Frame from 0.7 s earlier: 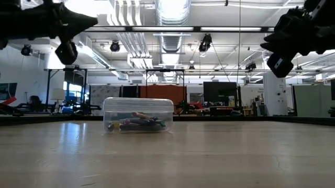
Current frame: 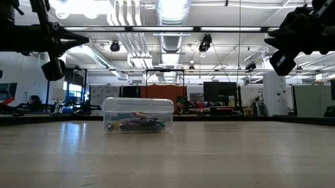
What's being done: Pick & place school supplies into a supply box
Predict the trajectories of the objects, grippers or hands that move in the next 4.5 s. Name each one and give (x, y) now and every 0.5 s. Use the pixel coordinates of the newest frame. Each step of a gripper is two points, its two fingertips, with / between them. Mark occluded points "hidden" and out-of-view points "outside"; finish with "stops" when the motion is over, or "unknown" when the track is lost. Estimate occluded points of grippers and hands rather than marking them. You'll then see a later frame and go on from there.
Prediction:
robot's left gripper: (90, 45)/(90, 45) (91, 46)/(91, 46) (91, 53)/(91, 53) (91, 58)/(91, 58) (93, 70)/(93, 70) (93, 83)/(93, 83) (91, 93)/(91, 93) (90, 96)/(90, 96) stops
robot's right gripper: (268, 36)/(265, 40) (275, 37)/(272, 41) (276, 30)/(273, 34) (279, 28)/(275, 33) (281, 26)/(278, 31) stops

